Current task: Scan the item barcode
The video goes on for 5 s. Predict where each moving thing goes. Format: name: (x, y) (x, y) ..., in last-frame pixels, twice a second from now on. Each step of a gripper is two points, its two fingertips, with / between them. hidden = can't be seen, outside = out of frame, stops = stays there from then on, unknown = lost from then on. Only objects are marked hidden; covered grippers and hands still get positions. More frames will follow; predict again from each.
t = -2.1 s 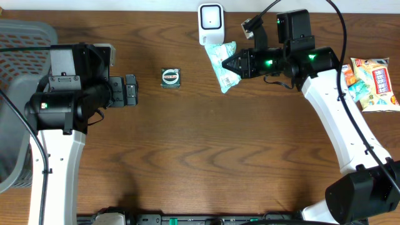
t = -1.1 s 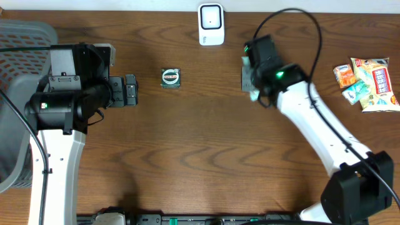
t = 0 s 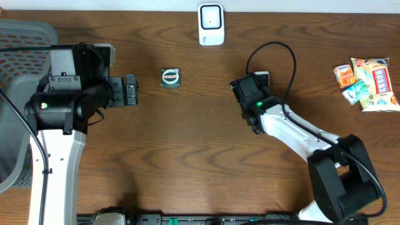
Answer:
light teal wipes packet: hidden hidden (249, 109) (249, 110) (248, 111) (248, 111) (247, 110) (250, 108) (258, 104) hidden hidden
right gripper: (248, 104)/(251, 108) (244, 106)/(247, 110) (239, 106)/(246, 115) (237, 101)/(250, 116) (245, 96)/(258, 105) (247, 100)/(260, 108) (244, 105)/(252, 112) (247, 106)/(250, 109) (251, 101)/(253, 105) (244, 103)/(247, 106) (237, 105)/(242, 107)

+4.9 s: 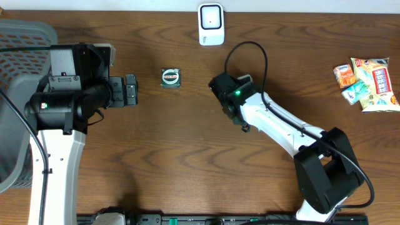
right gripper: (238, 104)/(242, 108) (233, 108)/(242, 106) (228, 111)/(241, 105) (234, 113)/(256, 101) (244, 106)/(275, 101) (242, 97)/(276, 97) (243, 95)/(275, 99) (245, 97)/(275, 102) (245, 98)/(275, 103) (247, 104)/(276, 106) (249, 112)/(273, 111)

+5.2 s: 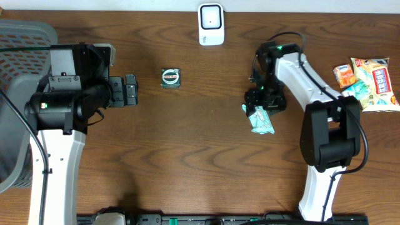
light teal wipes packet: (258, 116) (260, 116) (247, 67) (223, 21) (213, 8) (198, 7) hidden hidden hidden (331, 61) (330, 57)
right gripper: (249, 116)/(273, 113) (256, 118)/(266, 116) (245, 68)/(250, 68) (220, 22)/(224, 24) (210, 10)/(214, 11) (194, 6)/(199, 5) (193, 3)/(198, 2) (219, 3)/(224, 2) (278, 26)/(284, 26) (328, 56)/(338, 57) (286, 60)/(298, 65)

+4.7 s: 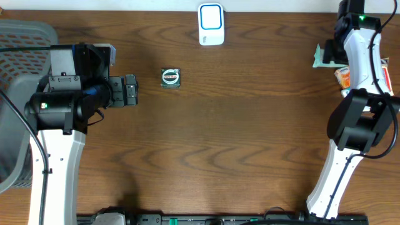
right gripper: (326, 61)/(341, 62) (259, 60)/(270, 67) (192, 58)/(199, 72) (154, 62)/(158, 80) (159, 71)/(163, 88) (166, 74)/(170, 91) (163, 72)/(171, 87) (164, 69)/(172, 85) (166, 72)/(174, 87) (173, 81)/(184, 93) (175, 74)/(185, 88)

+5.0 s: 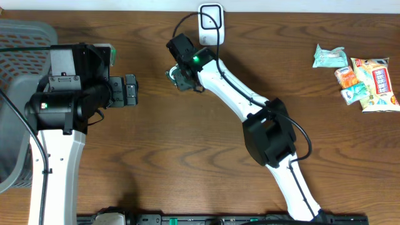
small dark green box with round white label: (177, 75) (177, 75) (177, 75) (185, 78) (197, 82) (205, 84) (207, 89) (216, 102) (223, 112) stops
right gripper: (175, 74)/(185, 88) (162, 46)/(165, 62) (163, 55)/(165, 72) (172, 61)/(175, 77) (184, 60)/(187, 77) (188, 54)/(191, 70) (189, 63)/(193, 79) (197, 88)/(208, 93) (206, 106)/(226, 99) (217, 104)/(242, 95) (229, 101)/(257, 95)

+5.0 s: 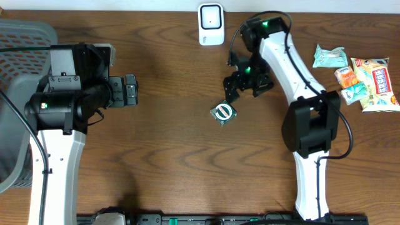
small dark green box with round white label: (223, 112) (223, 112) (223, 112) hidden hidden hidden hidden hidden hidden (222, 116) (219, 103)
right gripper: (229, 101)/(257, 95) (219, 114)/(243, 99) (221, 112)/(232, 120) (217, 112)/(230, 123) (214, 111)/(227, 124) (213, 112)/(225, 125) (214, 112)/(226, 125) (215, 112)/(227, 124) (217, 112)/(227, 122) (217, 116)/(224, 125) (215, 101)/(219, 112)

